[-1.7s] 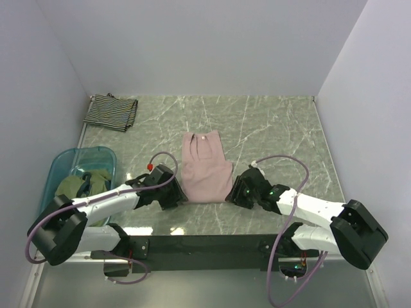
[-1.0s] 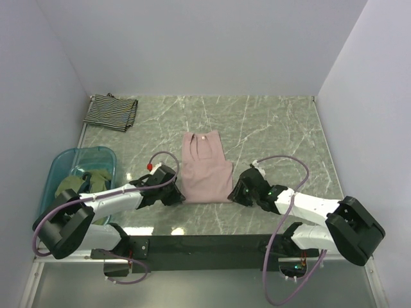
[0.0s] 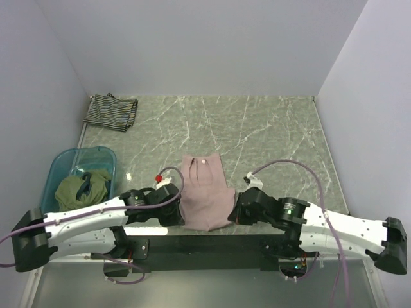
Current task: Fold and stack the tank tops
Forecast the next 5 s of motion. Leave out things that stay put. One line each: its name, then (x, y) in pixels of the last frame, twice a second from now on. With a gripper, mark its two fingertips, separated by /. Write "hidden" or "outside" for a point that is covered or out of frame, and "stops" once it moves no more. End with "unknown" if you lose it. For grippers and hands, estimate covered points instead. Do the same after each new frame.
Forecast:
pink tank top: (206, 194) (206, 187) (205, 179) (204, 171) (204, 171) (204, 171) (204, 171) (204, 171) (204, 171) (202, 171) (201, 169)
robot's left gripper: (184, 223)/(184, 223) (184, 179)/(184, 179) (186, 154)/(186, 154) (178, 138)/(189, 130) (191, 156)/(191, 156) (185, 180)/(185, 180) (177, 168)/(185, 163) (173, 184)/(183, 176) (191, 207)/(198, 202) (185, 190)/(190, 185) (185, 153)/(191, 148)
robot's right gripper: (229, 217)/(229, 217) (231, 185)/(231, 185) (223, 158)/(223, 158) (224, 147)/(231, 149) (222, 163)/(228, 165) (221, 161)/(226, 163) (225, 156)/(230, 157) (217, 153)/(224, 154) (212, 143)/(218, 142) (210, 157)/(217, 156) (219, 172)/(225, 174)

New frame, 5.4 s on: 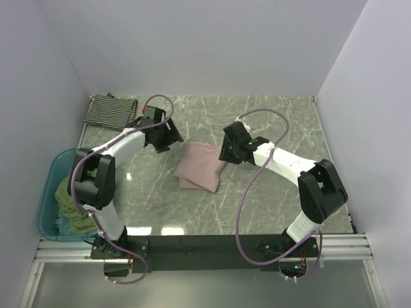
pink tank top: (200, 167) (200, 167) (202, 166) (202, 163) (195, 154) (159, 122) (139, 115) (130, 111) (122, 108) (114, 105) (109, 101)
robot's left gripper: (171, 149)/(184, 141) (177, 158)/(190, 152) (184, 168)/(195, 161) (190, 169)/(197, 163) (187, 151)/(187, 151) (147, 121)/(147, 121) (125, 108)/(125, 108) (116, 102)/(116, 102) (109, 101)/(109, 101) (98, 100)/(98, 100) (96, 97)/(96, 97)
robot's right gripper: (220, 158)/(226, 160) (213, 167)/(218, 168) (218, 167)/(223, 168) (218, 167)/(223, 168) (214, 160)/(224, 162) (214, 147)/(223, 148) (214, 149)/(223, 150) (214, 150)/(223, 151) (214, 152)/(223, 153) (212, 154)/(222, 155) (212, 155)/(222, 156)

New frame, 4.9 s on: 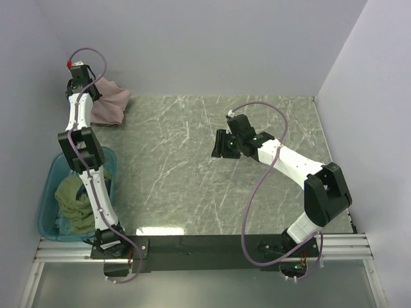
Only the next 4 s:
pink tank top: (108, 103) (110, 96) (110, 95) (106, 103) (104, 106) (104, 108) (104, 110) (101, 110) (98, 110)
robot's left gripper: (95, 98)/(95, 98) (101, 90)/(101, 90) (103, 84)/(103, 84) (94, 92)/(94, 92) (79, 116)/(91, 106) (78, 94)/(88, 86) (92, 125)/(96, 121) (93, 121)/(101, 113) (159, 125)/(173, 121)
robot's right gripper: (212, 155)/(222, 156) (212, 155)/(222, 156) (212, 155)/(222, 156) (212, 155)/(222, 156) (211, 157)/(220, 158) (209, 157)/(219, 157) (210, 160)/(219, 161) (212, 157)/(221, 157) (225, 140)/(240, 143)

